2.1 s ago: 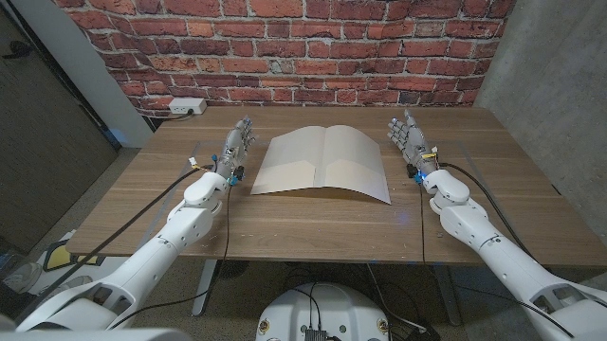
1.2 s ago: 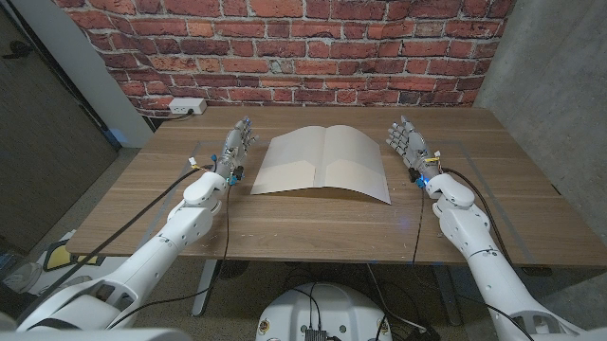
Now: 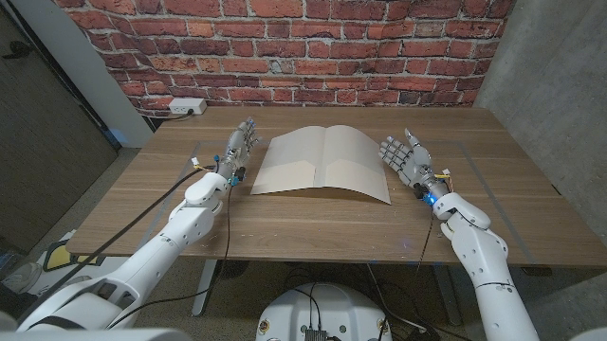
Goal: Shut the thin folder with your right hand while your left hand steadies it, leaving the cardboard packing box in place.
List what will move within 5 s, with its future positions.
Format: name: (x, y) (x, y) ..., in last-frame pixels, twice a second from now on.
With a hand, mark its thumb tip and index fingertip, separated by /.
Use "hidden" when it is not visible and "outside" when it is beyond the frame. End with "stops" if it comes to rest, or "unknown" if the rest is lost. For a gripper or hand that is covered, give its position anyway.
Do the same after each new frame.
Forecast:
left robot hand: (250, 117)/(253, 122) (253, 119)/(256, 123) (256, 119)/(259, 123) stops
right robot hand: (406, 129)/(388, 137) (404, 137)/(384, 146) (400, 146)/(379, 156) (397, 154)/(376, 164) (391, 165)/(369, 176) (388, 176)/(366, 189) (384, 178)/(361, 191) (380, 180)/(357, 192) (376, 182)/(352, 193) (369, 180)/(346, 191) (366, 177)/(344, 188)

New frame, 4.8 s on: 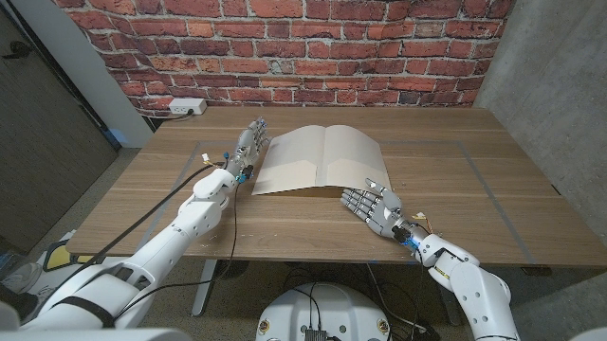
thin beige folder: (323, 158) (323, 158) (325, 159) (325, 159) (329, 159) (337, 158) (348, 150) (355, 139) (362, 128) (367, 115) (367, 103)
right robot hand: (366, 179)/(344, 189) (365, 174)/(344, 187) (367, 170)/(348, 182) (366, 169)/(351, 180) (369, 167)/(358, 178) (380, 161)/(371, 172) (386, 145)/(379, 158) (386, 132)/(381, 145) (386, 118)/(383, 132) (385, 103)/(386, 118) (381, 90)/(386, 102)

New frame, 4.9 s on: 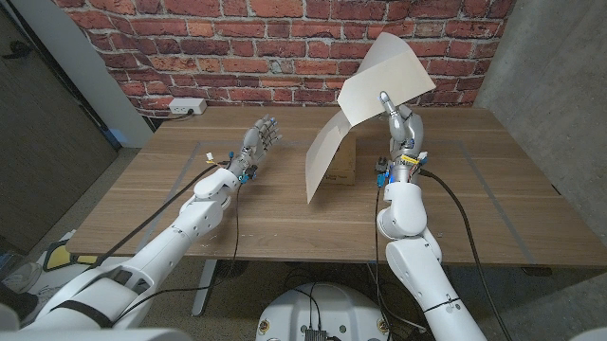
thin beige folder: (368, 105) (364, 93) (359, 82) (358, 69) (356, 58) (356, 46) (359, 43) (362, 42) (367, 39) (367, 36) (365, 34)
left robot hand: (267, 115)/(274, 119) (270, 113)/(280, 120) (269, 113)/(282, 122) (273, 113)/(291, 124) (277, 113)/(301, 126) (281, 111)/(310, 126) (288, 108)/(320, 127) (298, 106)/(333, 128) (301, 106)/(333, 126) (296, 109)/(327, 126) (293, 112)/(325, 127)
right robot hand: (382, 93)/(386, 105) (377, 79)/(384, 89) (374, 63)/(382, 73) (374, 44)/(384, 55) (375, 27)/(385, 39) (377, 11)/(388, 24) (381, 5)/(392, 19) (388, 5)/(398, 20) (392, 6)/(402, 20) (391, 3)/(401, 17) (389, 0)/(399, 13)

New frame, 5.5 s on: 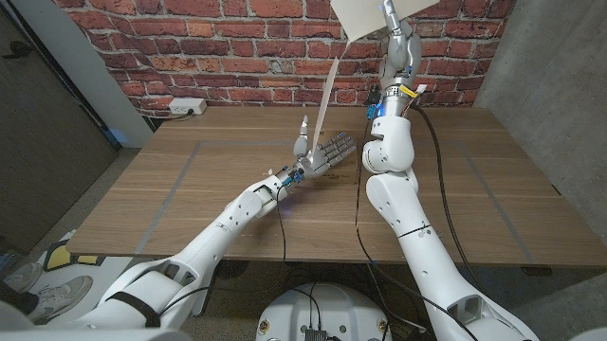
thin beige folder: (361, 33) (367, 38) (374, 43) (382, 50) (389, 56) (381, 61) (374, 65) (370, 69) (366, 74) (363, 82) (363, 88)
left robot hand: (305, 116)/(343, 134) (314, 113)/(350, 129) (319, 110)/(351, 123) (316, 112)/(337, 123) (312, 114)/(323, 123) (302, 111)/(304, 116) (293, 108)/(286, 108) (294, 103)/(284, 103) (295, 97)/(285, 98) (306, 94)/(296, 93) (315, 93)/(305, 91)
right robot hand: (387, 0)/(397, 12) (394, 9)/(401, 22) (402, 18)/(406, 33) (411, 28)/(413, 43) (420, 38)/(420, 52) (422, 48)/(426, 58) (423, 58)/(434, 64) (412, 64)/(425, 67) (399, 70)/(413, 71) (391, 79)/(404, 79) (388, 83)/(399, 85)

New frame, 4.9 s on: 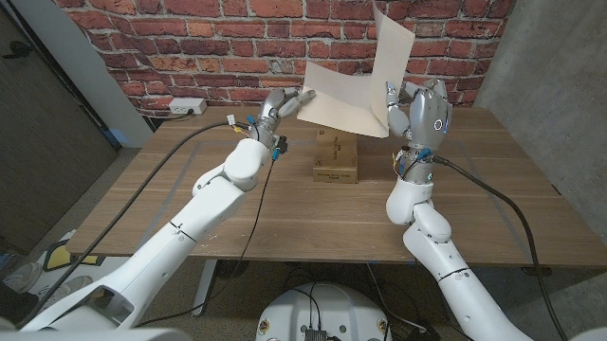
thin beige folder: (364, 87) (358, 92) (351, 97) (349, 99) (349, 99) (352, 101) (353, 101) (353, 102) (353, 101) (355, 101) (347, 104)
left robot hand: (314, 93)/(304, 91) (322, 92)/(312, 90) (329, 90)/(319, 89) (335, 88)/(325, 88) (340, 87)/(333, 92) (338, 82)/(340, 96) (326, 70)/(342, 96) (316, 63)/(340, 96) (308, 56)/(330, 93) (300, 49)/(318, 89) (310, 59)/(313, 87)
right robot hand: (389, 82)/(400, 84) (380, 90)/(390, 90) (371, 97)/(380, 96) (365, 101)/(372, 101) (361, 103)/(366, 104) (359, 105)/(364, 105) (358, 106)/(363, 106) (356, 107)/(361, 106) (356, 110)/(357, 107) (356, 115)/(353, 112) (344, 127)/(343, 124)

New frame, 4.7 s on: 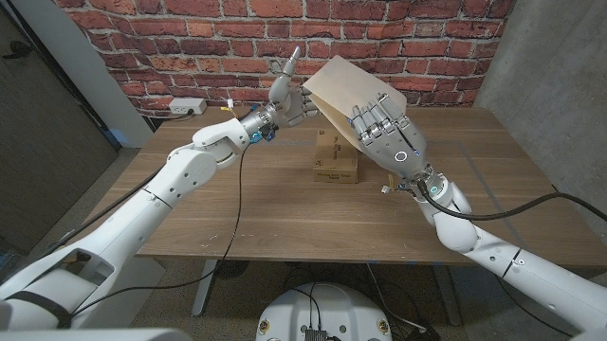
thin beige folder: (355, 102) (342, 105) (337, 116) (335, 116) (335, 104) (332, 95) (328, 88) (330, 83) stops
left robot hand: (298, 47)/(316, 88) (319, 67)/(311, 86) (317, 90)/(309, 92) (315, 96)/(307, 92) (313, 86)/(304, 85) (309, 77)/(300, 76) (305, 70)/(296, 69) (307, 66)/(296, 64) stops
right robot hand: (354, 117)/(351, 117) (338, 133)/(338, 129) (336, 133)/(334, 128) (336, 133)/(335, 124) (342, 137)/(346, 110) (343, 138)/(354, 106) (345, 150)/(357, 109) (355, 153)/(367, 129) (367, 158)/(364, 158) (372, 145)/(359, 158) (392, 120)/(366, 142)

